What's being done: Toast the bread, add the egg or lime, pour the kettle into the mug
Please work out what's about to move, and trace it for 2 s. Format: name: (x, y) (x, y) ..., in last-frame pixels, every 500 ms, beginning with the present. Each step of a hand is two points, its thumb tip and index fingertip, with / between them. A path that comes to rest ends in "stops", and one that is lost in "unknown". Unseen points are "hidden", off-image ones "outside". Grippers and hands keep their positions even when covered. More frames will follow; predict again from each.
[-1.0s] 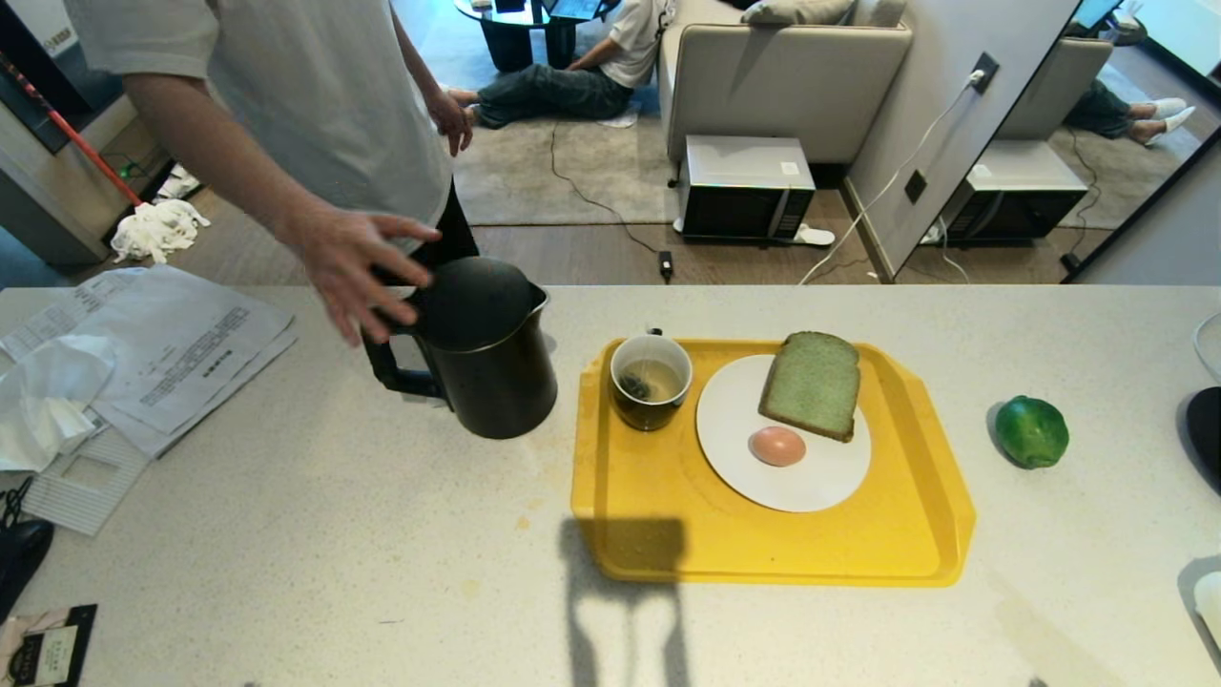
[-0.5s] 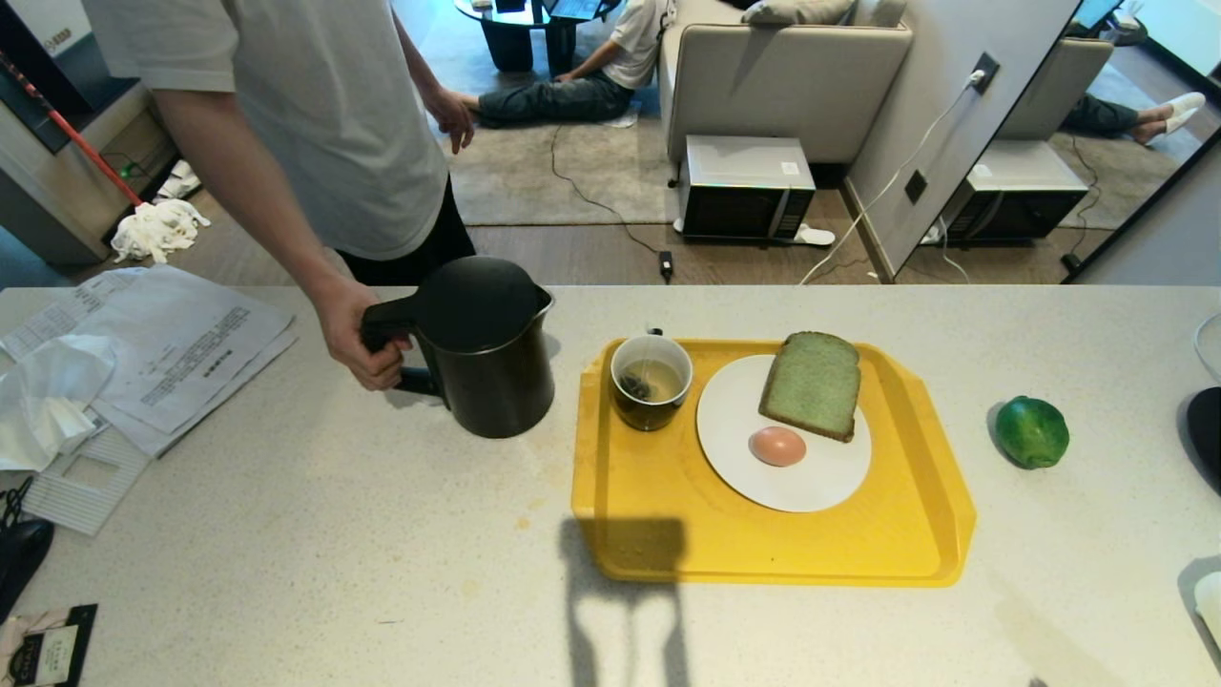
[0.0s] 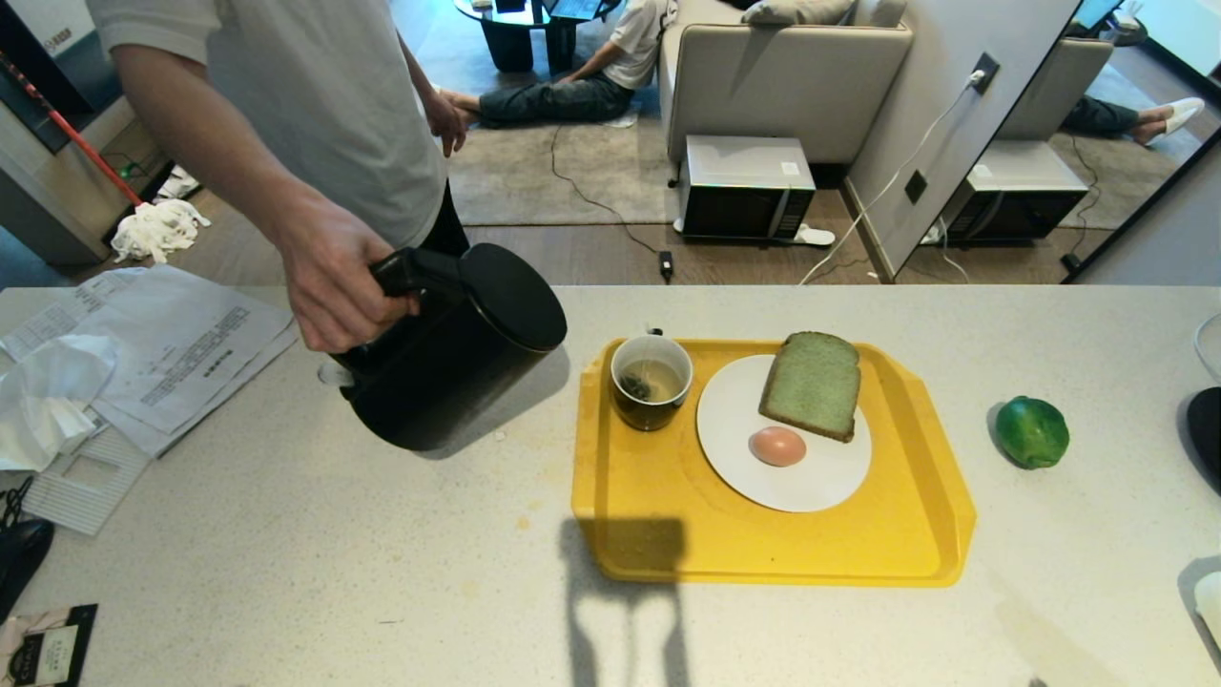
black electric kettle: (450, 347) (442, 341) (433, 335) stops
hand on the left: (406, 263)/(414, 307) (383, 281)/(387, 316) (360, 298)/(360, 325) (349, 298)/(345, 330) (345, 285)/(337, 333)
hand on the right: (462, 128)/(448, 156) (451, 125)/(440, 156) (441, 123)/(431, 155) (422, 158)/(417, 200) (397, 217)/(400, 277)

